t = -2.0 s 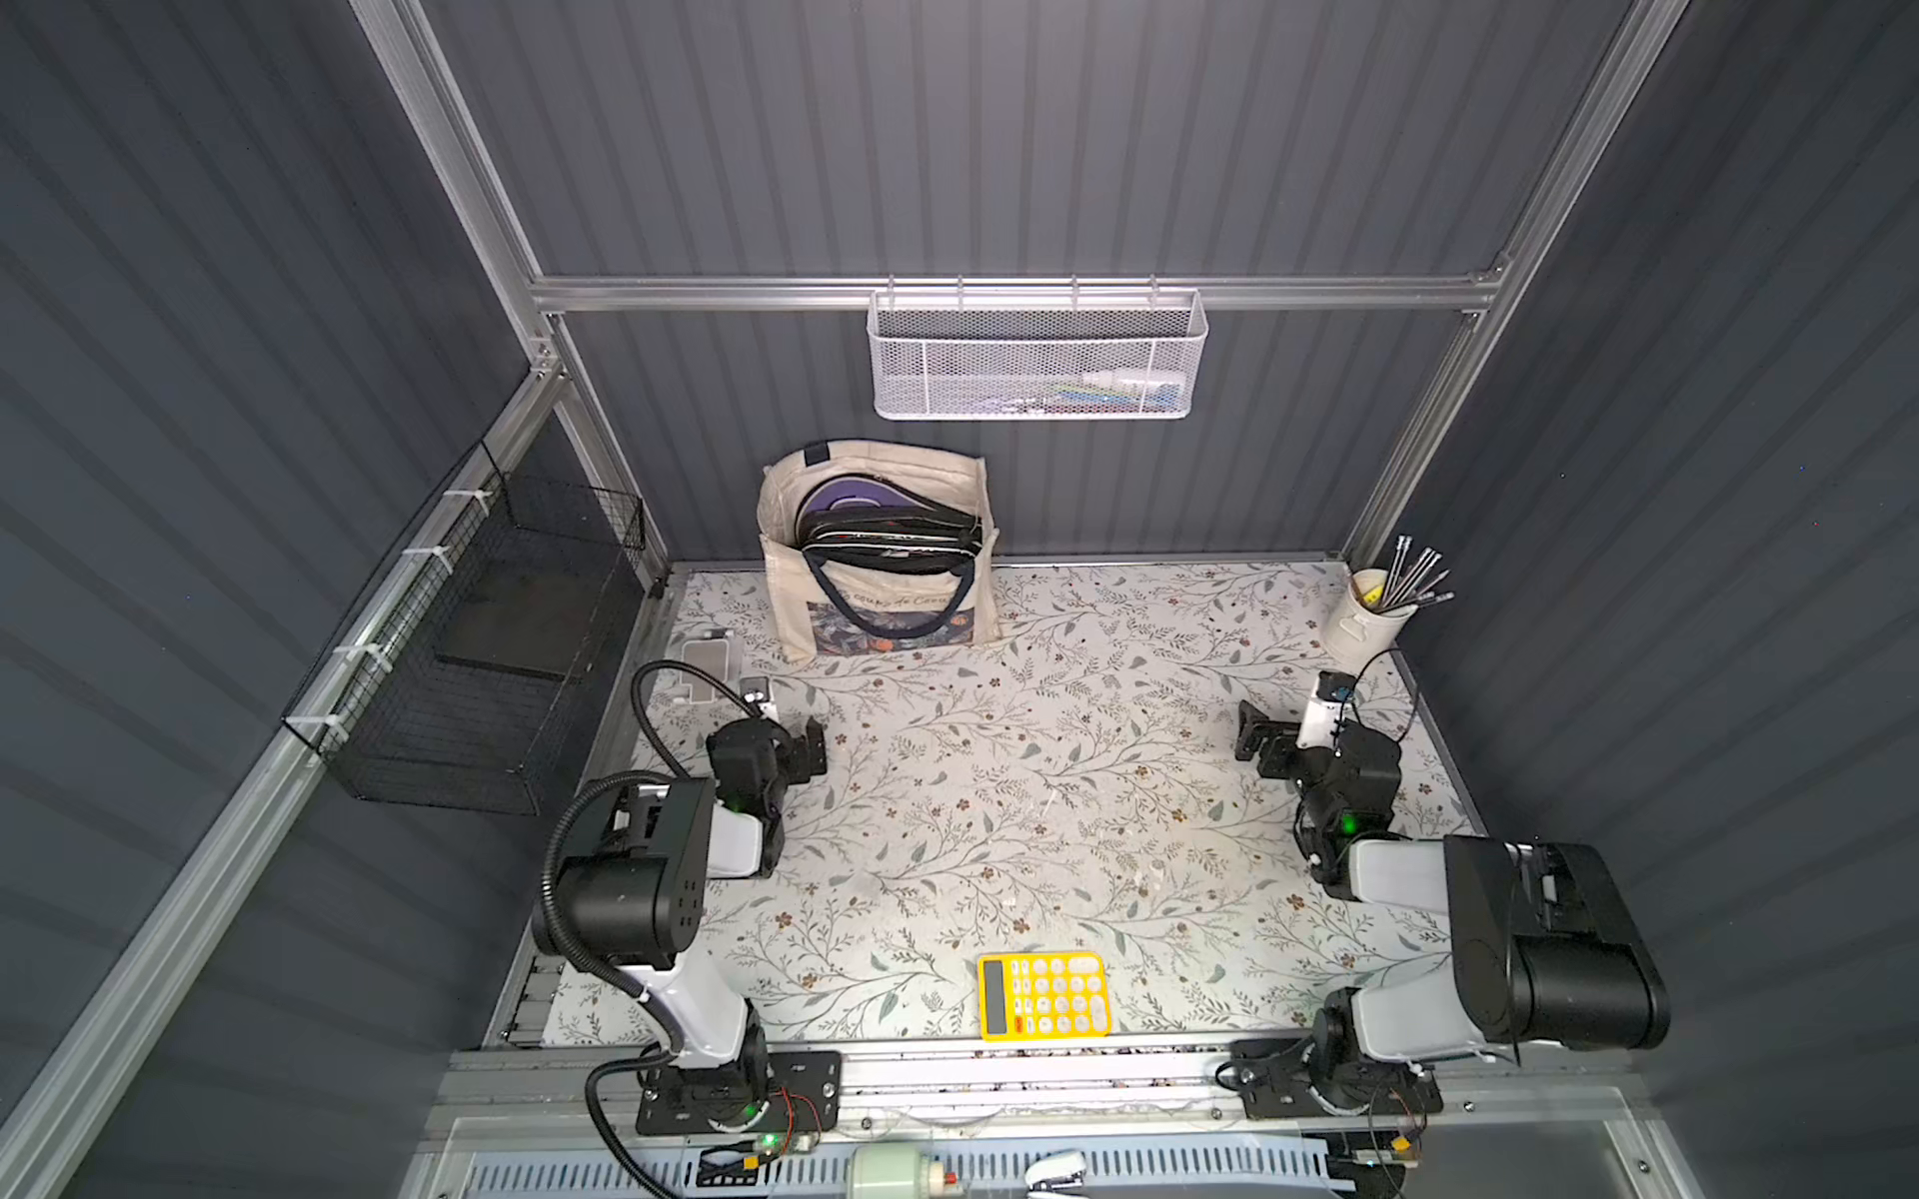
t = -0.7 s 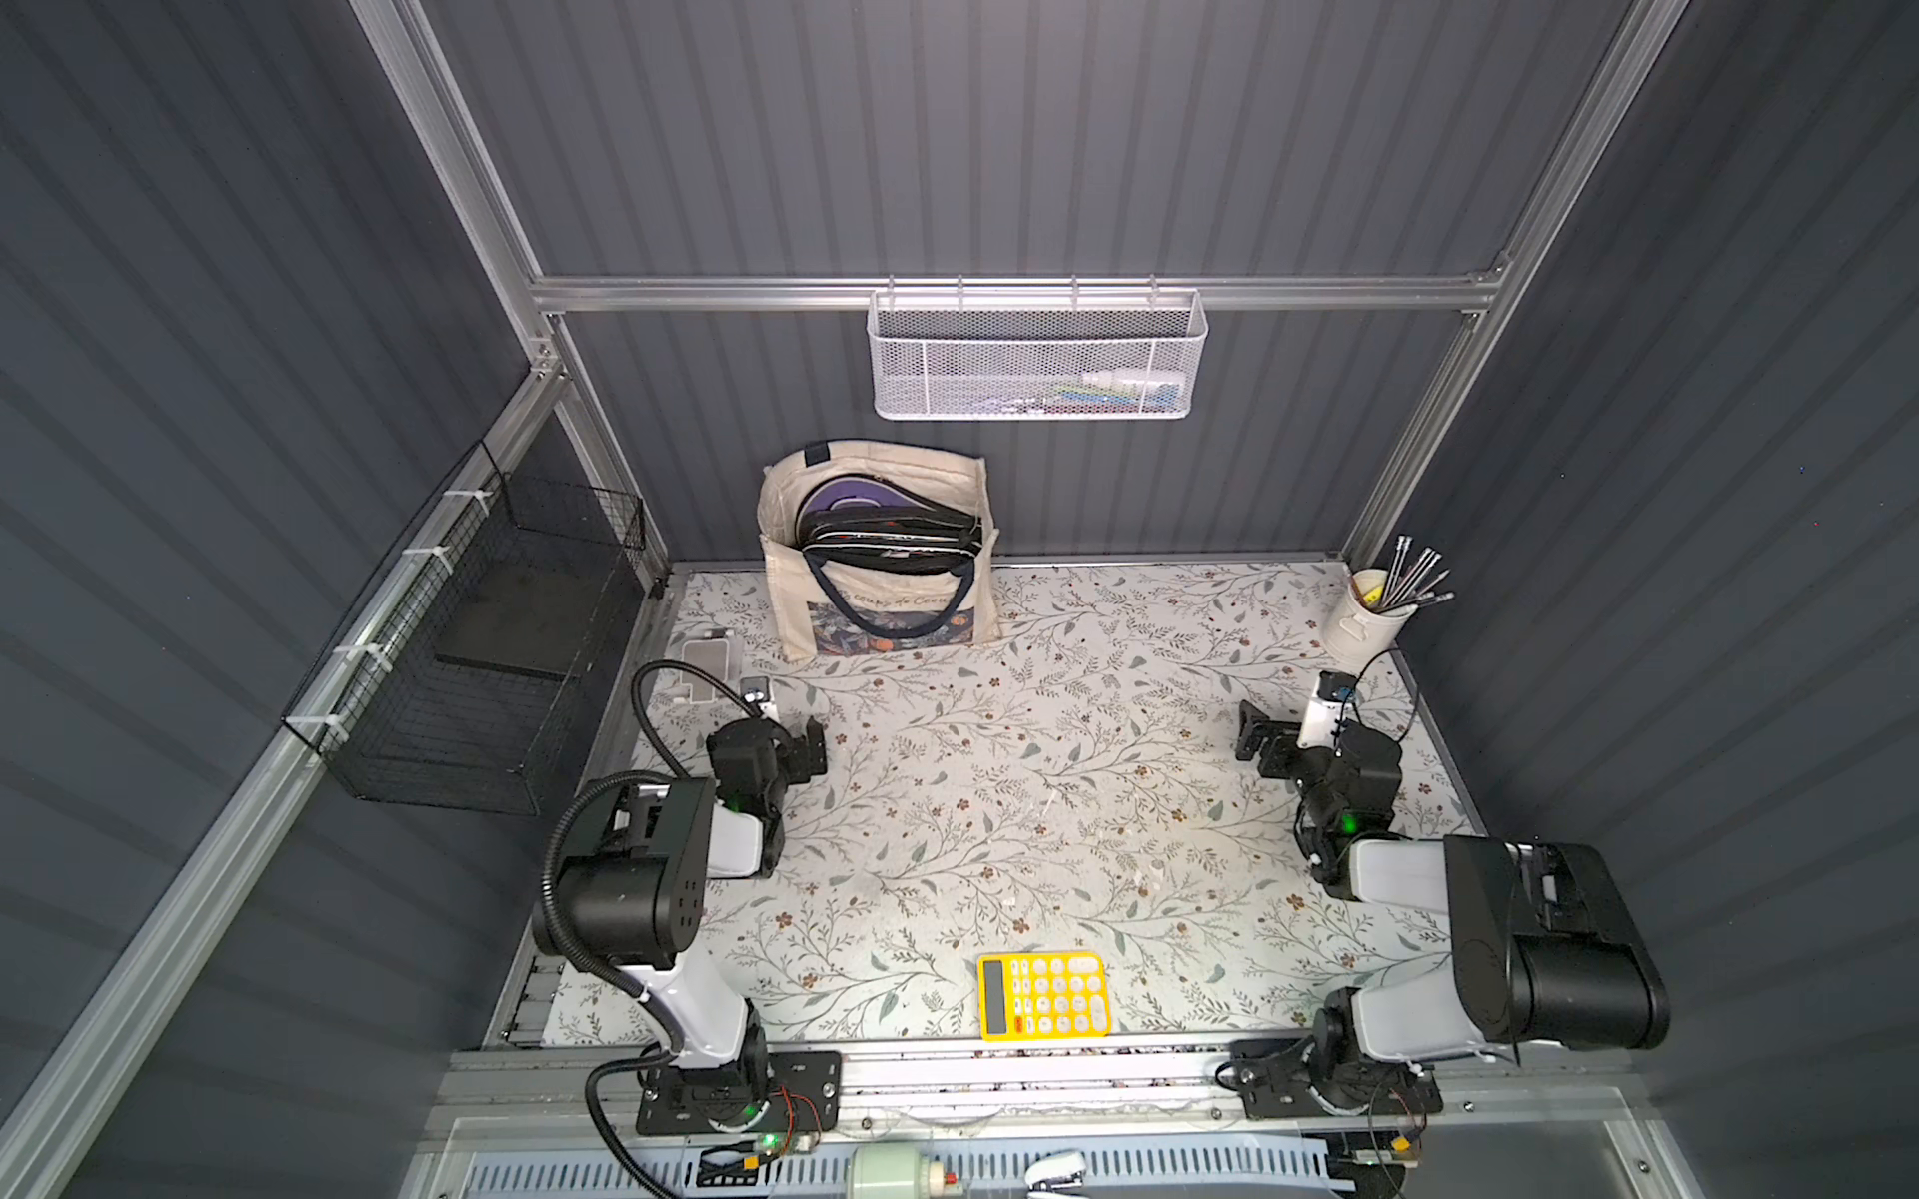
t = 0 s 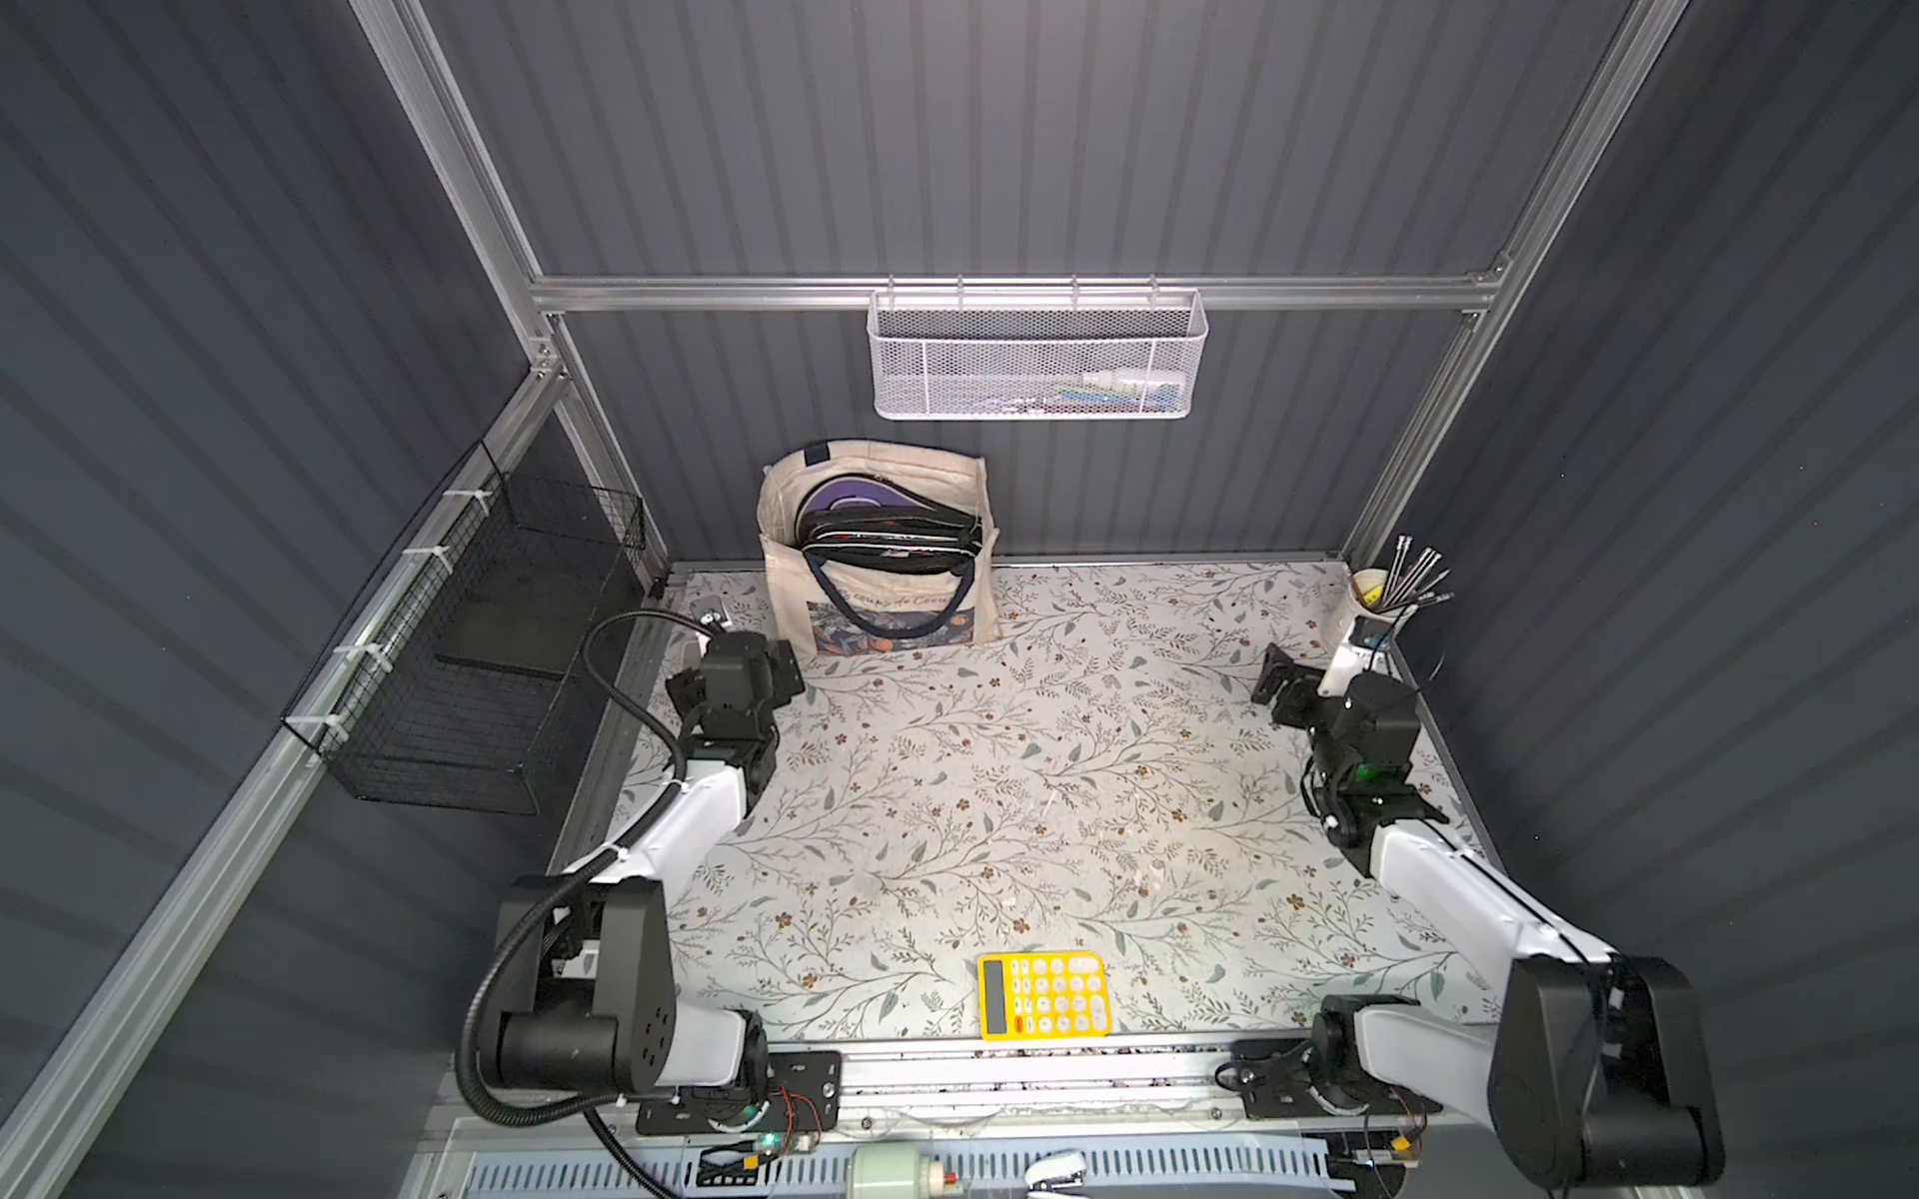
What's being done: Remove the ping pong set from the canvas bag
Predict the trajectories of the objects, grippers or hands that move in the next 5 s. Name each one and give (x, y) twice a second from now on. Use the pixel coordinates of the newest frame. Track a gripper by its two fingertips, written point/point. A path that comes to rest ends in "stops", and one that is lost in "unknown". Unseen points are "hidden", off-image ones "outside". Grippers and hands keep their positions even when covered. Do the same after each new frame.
beige canvas tote bag: (882, 555) (882, 555) (882, 555) (882, 555) (882, 555) (882, 555) (884, 560) (894, 593) (904, 628) (905, 654) (903, 660)
purple paddle case: (879, 522) (879, 522) (879, 522) (879, 522) (879, 522) (879, 524) (881, 530) (887, 561) (894, 593) (893, 615) (891, 621)
robot's left gripper: (697, 672)/(771, 648) (711, 569)/(793, 547) (717, 557)/(794, 544) (723, 537)/(797, 523) (731, 546)/(791, 534) (768, 547)/(771, 546) (775, 557)/(778, 556) (783, 582)/(786, 581) (787, 623)/(791, 622) (774, 651)/(778, 650) (771, 657)/(775, 656)
robot's right gripper: (1270, 648)/(1348, 666) (1148, 530)/(1224, 536) (1028, 539)/(1094, 544) (985, 537)/(1046, 544) (972, 546)/(1030, 553) (969, 546)/(1008, 553) (991, 558)/(995, 558) (1013, 605)/(1017, 605) (1026, 653)/(1030, 652) (1015, 684)/(1019, 684) (1003, 692)/(1067, 676)

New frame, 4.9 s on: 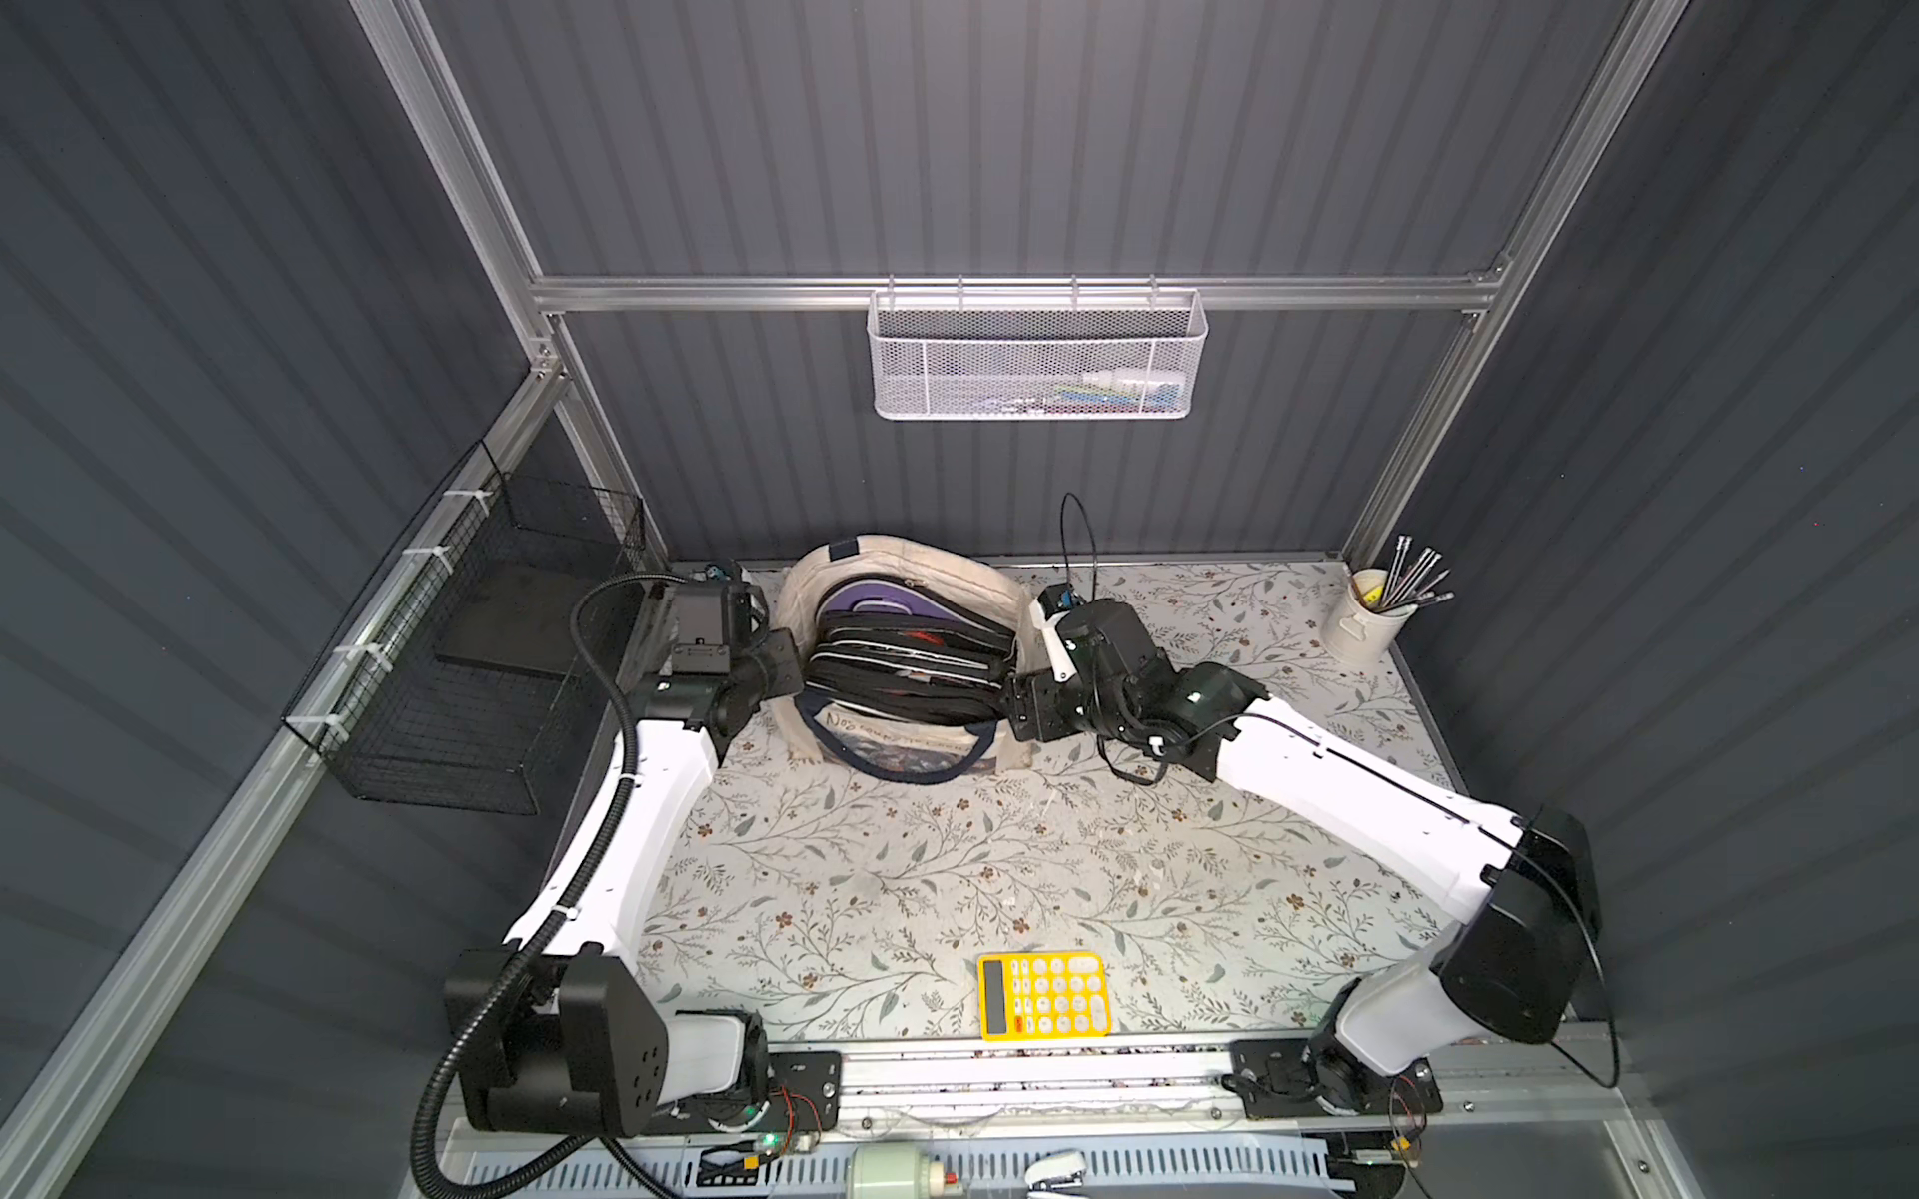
beige canvas tote bag: (903, 659) (903, 665) (903, 665) (903, 665) (903, 665) (903, 665) (903, 667) (904, 685) stops
purple paddle case: (891, 620) (891, 623) (891, 623) (891, 623) (891, 623) (891, 623) (891, 623) (900, 632) (907, 635) (953, 600) (1029, 546)
robot's right gripper: (1000, 697)/(1059, 683) (958, 622)/(1022, 588) (862, 640)/(909, 608) (886, 619)/(934, 594) (881, 609)/(926, 588) (877, 607)/(925, 585) (890, 602)/(894, 600) (906, 617)/(911, 614) (908, 616)/(914, 612) (922, 541)/(929, 537) (1005, 475)/(1013, 472)

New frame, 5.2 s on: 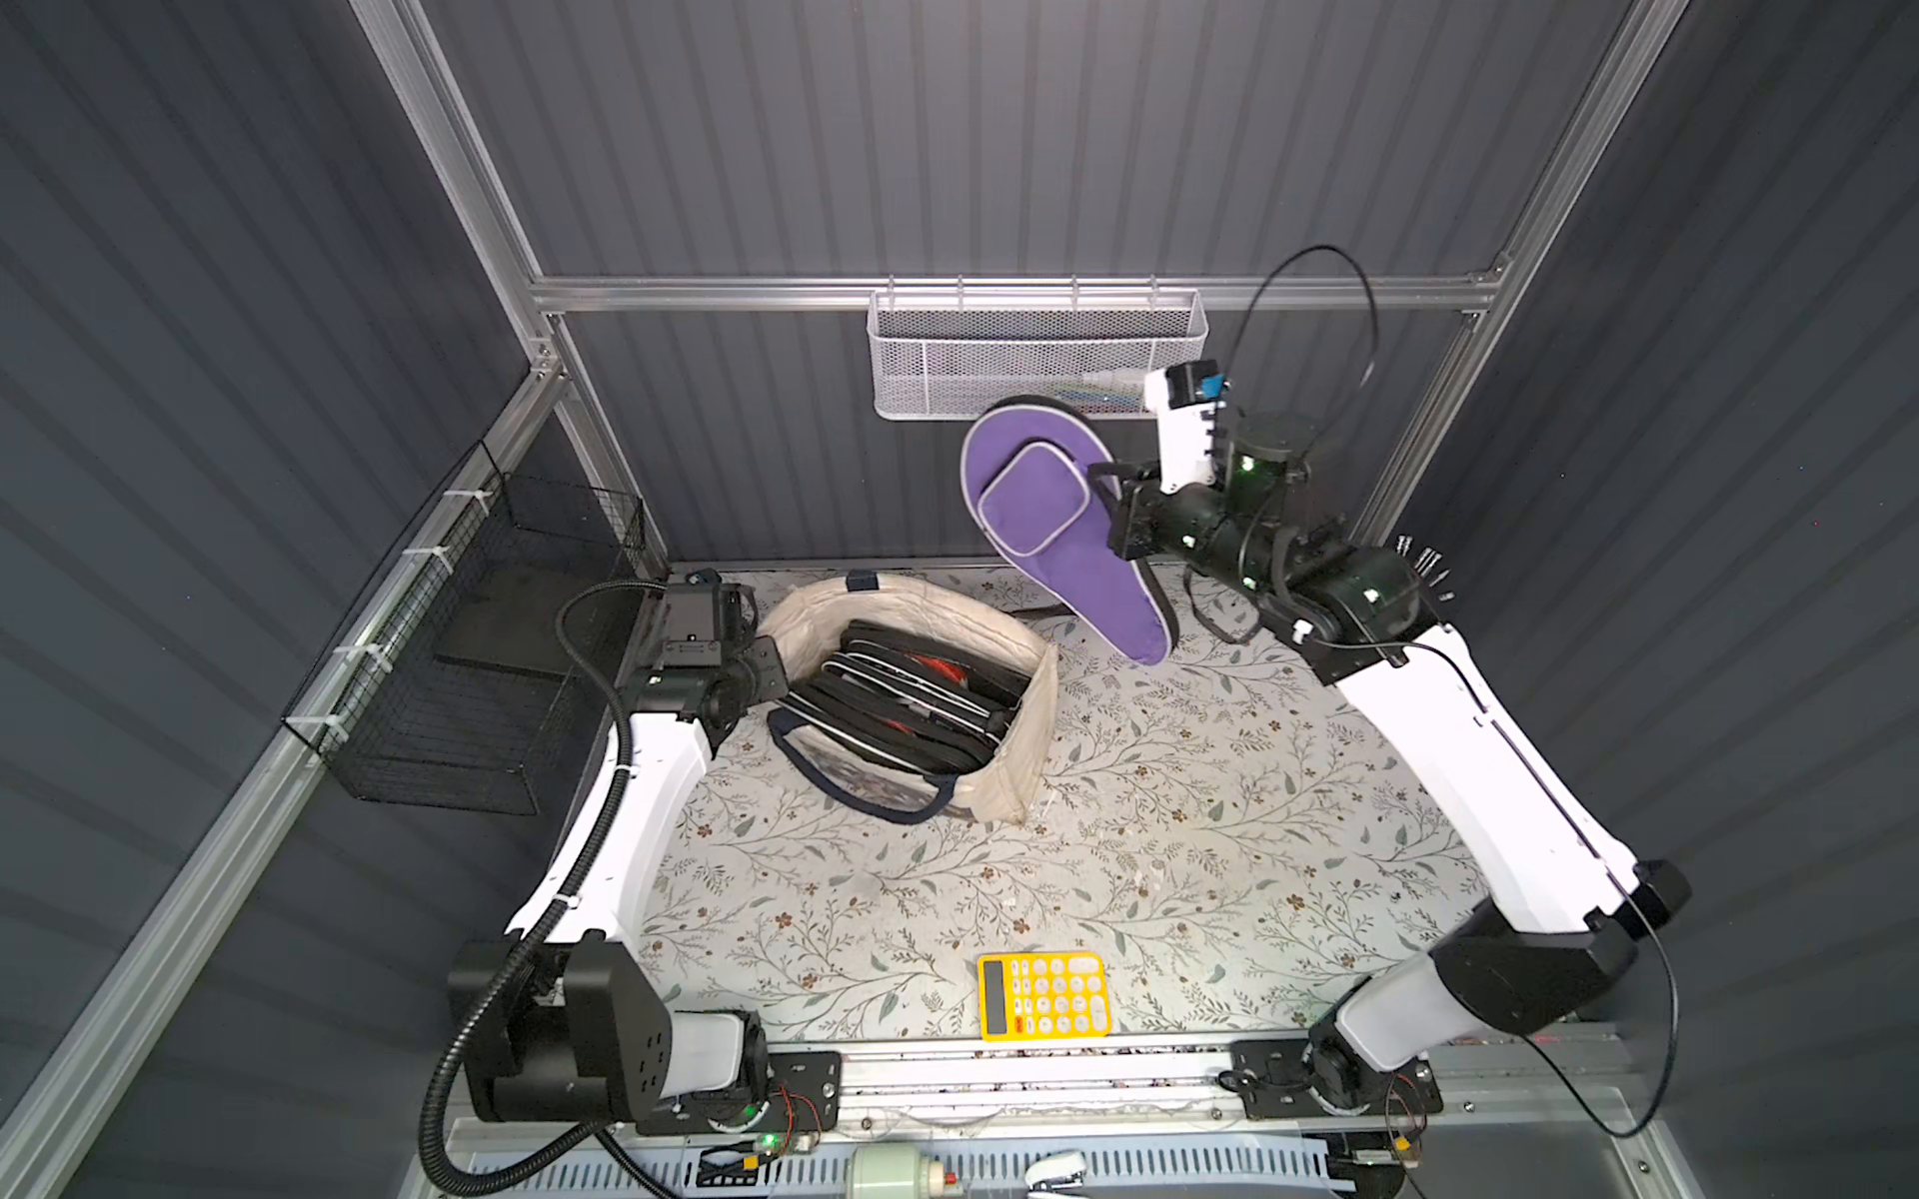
purple paddle case: (1059, 525) (1133, 567) (1091, 591) (1082, 614) (1076, 626) (1068, 641) (1056, 646) (1045, 629) stops
robot's right gripper: (1091, 471)/(1098, 470) (1173, 518)/(1178, 521) (1125, 548)/(1128, 552) (1120, 586)/(1124, 590) (1108, 589)/(1113, 592) (1104, 596)/(1109, 599) (1096, 616)/(1100, 620) (1090, 601)/(1094, 606) (1081, 591)/(1102, 618) (1088, 567)/(1131, 610) (1026, 568)/(1087, 581)

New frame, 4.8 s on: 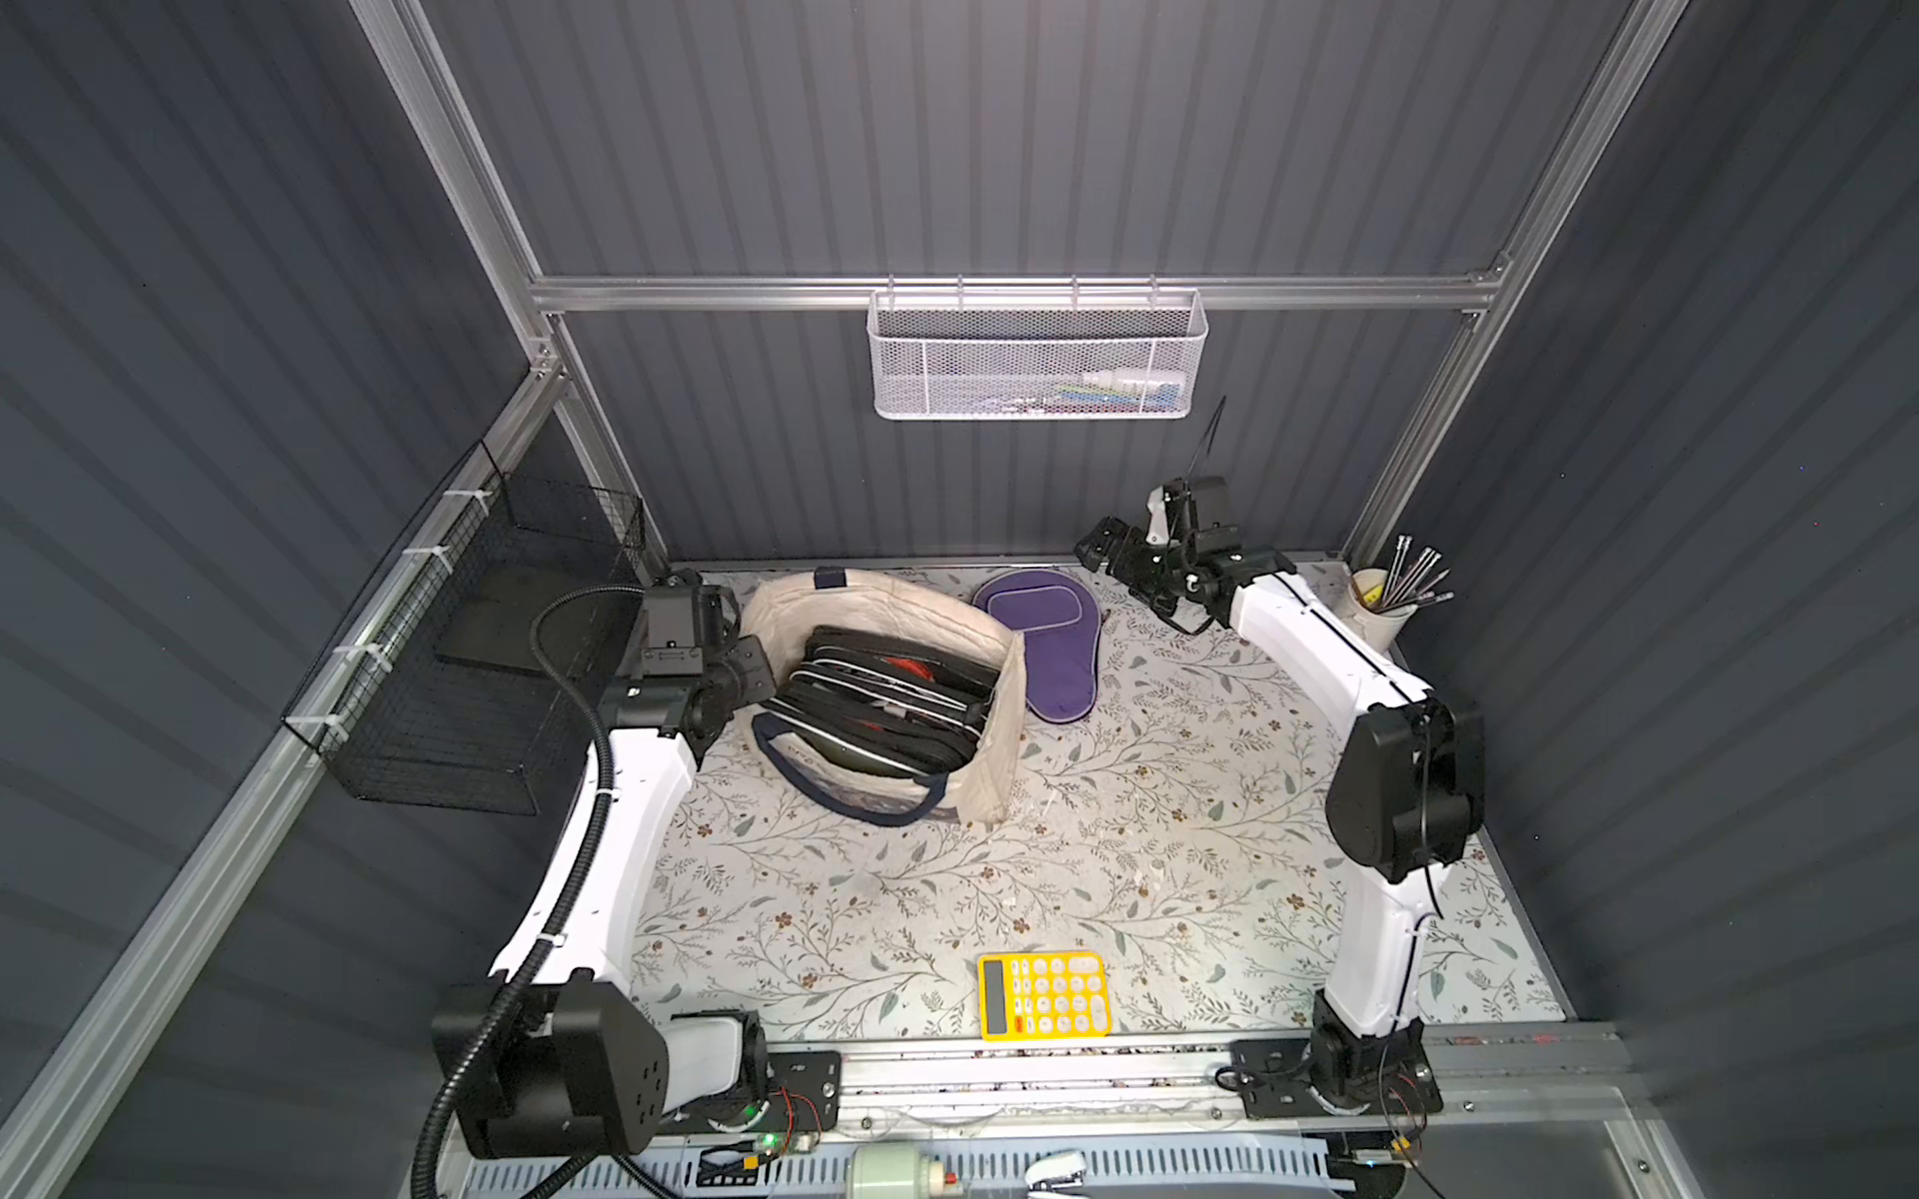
olive green paddle case: hidden (858, 752) (858, 752) (858, 752) (858, 752) (858, 752) (855, 748) (856, 728) (860, 693) (876, 645) (939, 576)
robot's right gripper: (1075, 550)/(1128, 583) (949, 637)/(1013, 608) (883, 747)/(919, 699) (836, 758)/(862, 716) (817, 756)/(835, 728) (811, 754)/(829, 727) (818, 736)/(821, 730) (842, 701)/(846, 696) (876, 651)/(881, 647) (888, 597)/(894, 594) (948, 522)/(954, 519)

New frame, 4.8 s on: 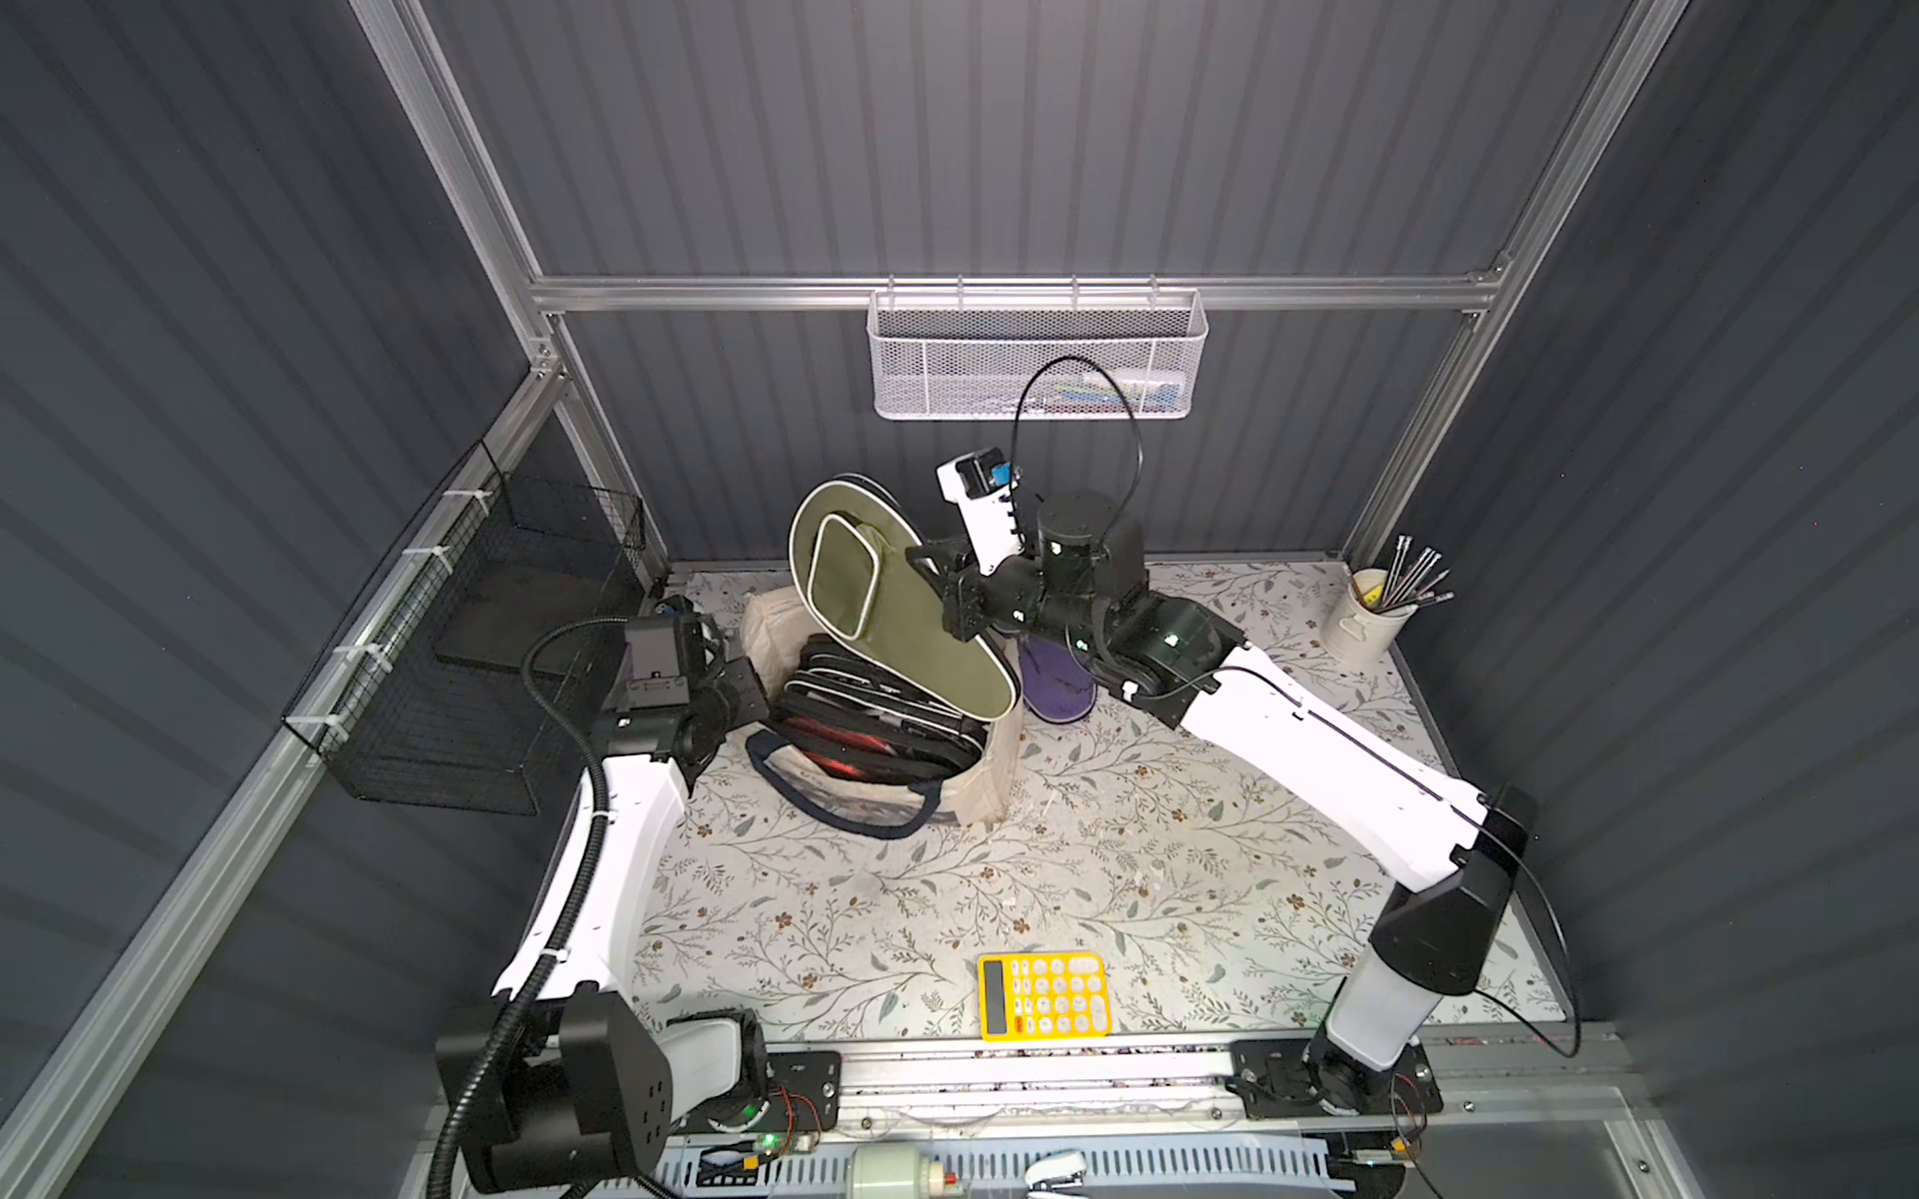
olive green paddle case: (891, 594) (1011, 549) (1082, 546) (1121, 573) (1096, 583) (1085, 591) (1079, 594) (1080, 603) (1085, 614) stops
robot's right gripper: (910, 553)/(915, 549) (1056, 482)/(1063, 481) (1156, 521)/(1162, 522) (1162, 531)/(1166, 533) (1137, 537)/(1140, 539) (1124, 554)/(1126, 557) (1119, 563)/(1121, 566) (1126, 570)/(1128, 573) (1135, 588)/(1145, 606) (1143, 592)/(1159, 622) (1150, 574)/(1179, 620)

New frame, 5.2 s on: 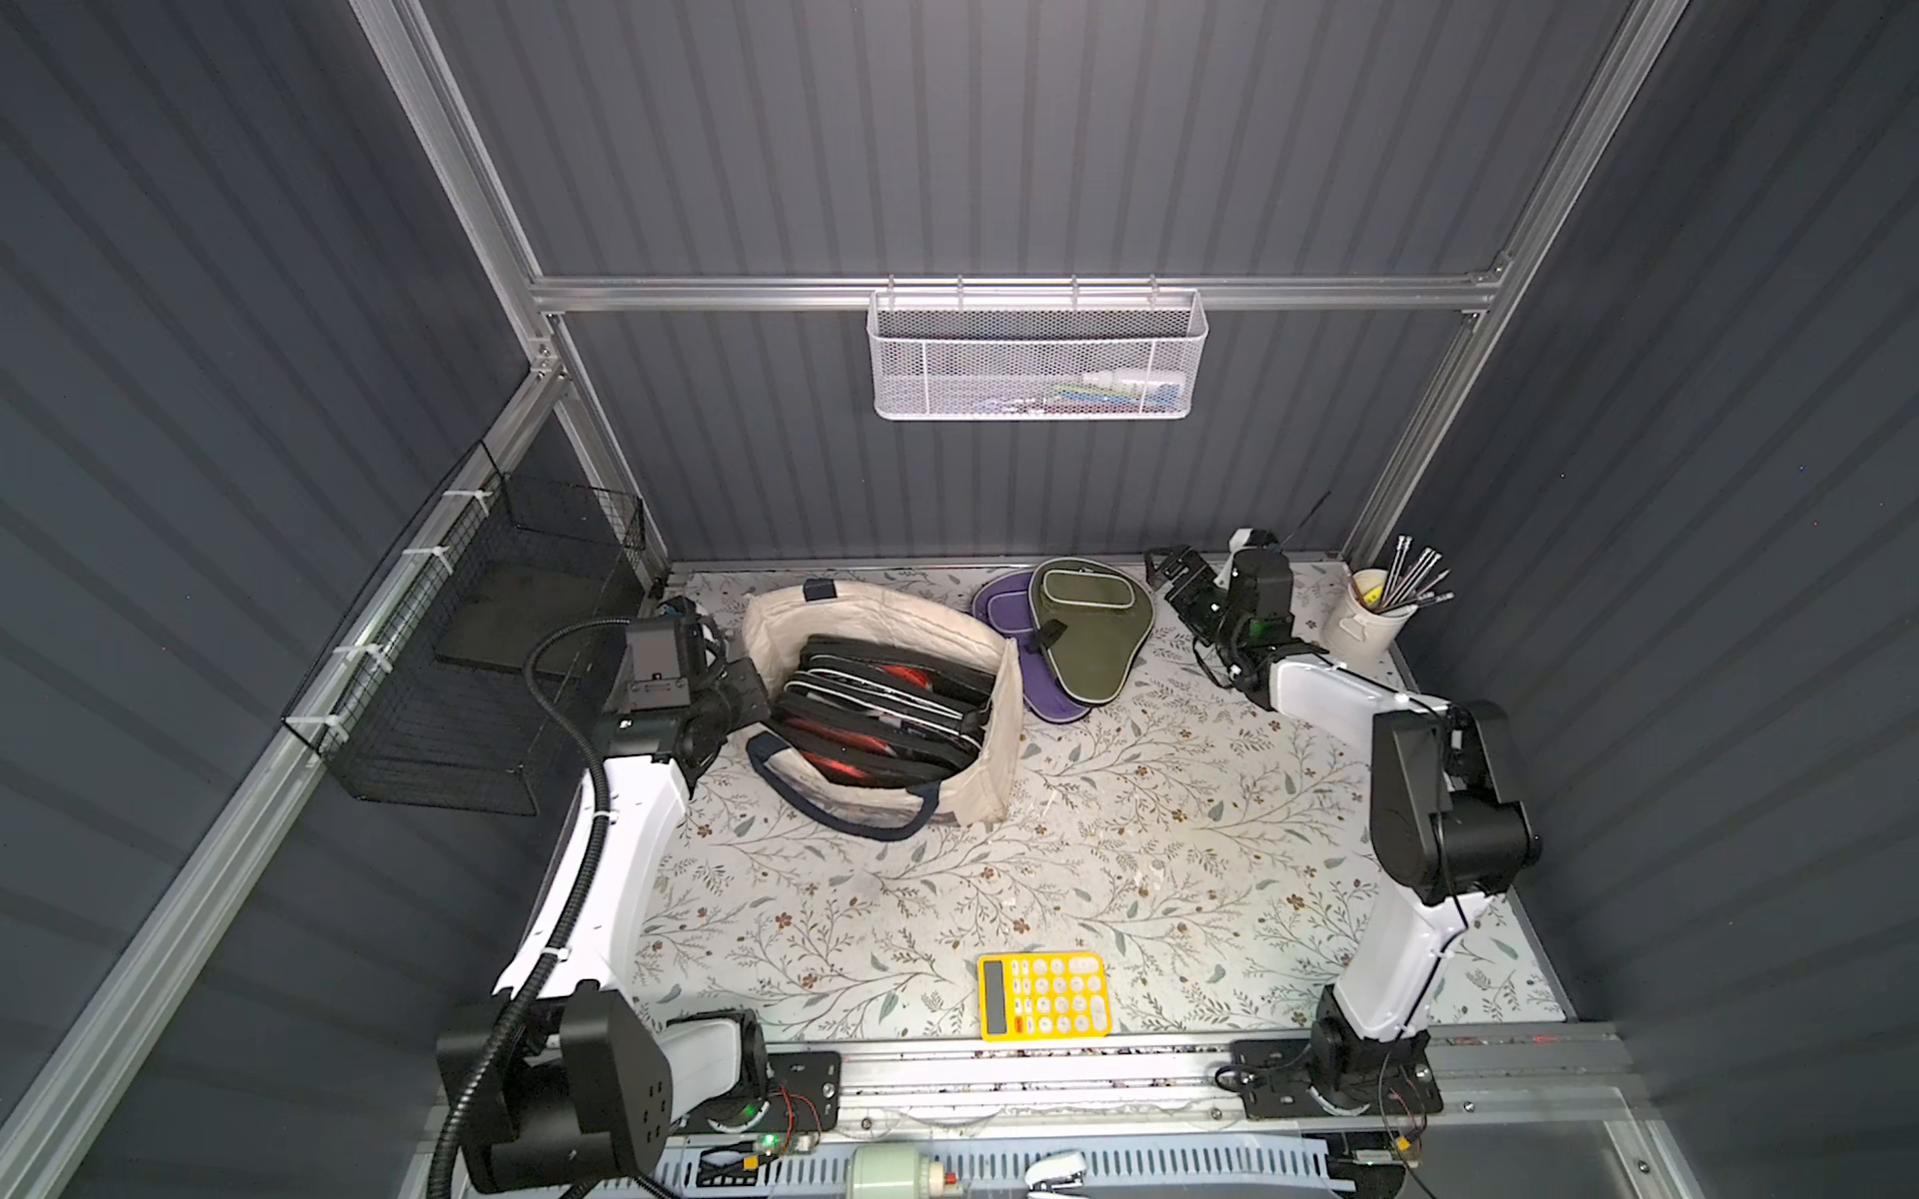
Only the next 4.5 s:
robot's right gripper: (1147, 554)/(1182, 595) (1005, 586)/(1059, 573) (887, 702)/(932, 647) (863, 687)/(897, 651) (881, 670)/(908, 646) (887, 674)/(914, 650) (899, 659)/(927, 635) (910, 670)/(928, 652) (906, 676)/(916, 665) (910, 677)/(912, 673)

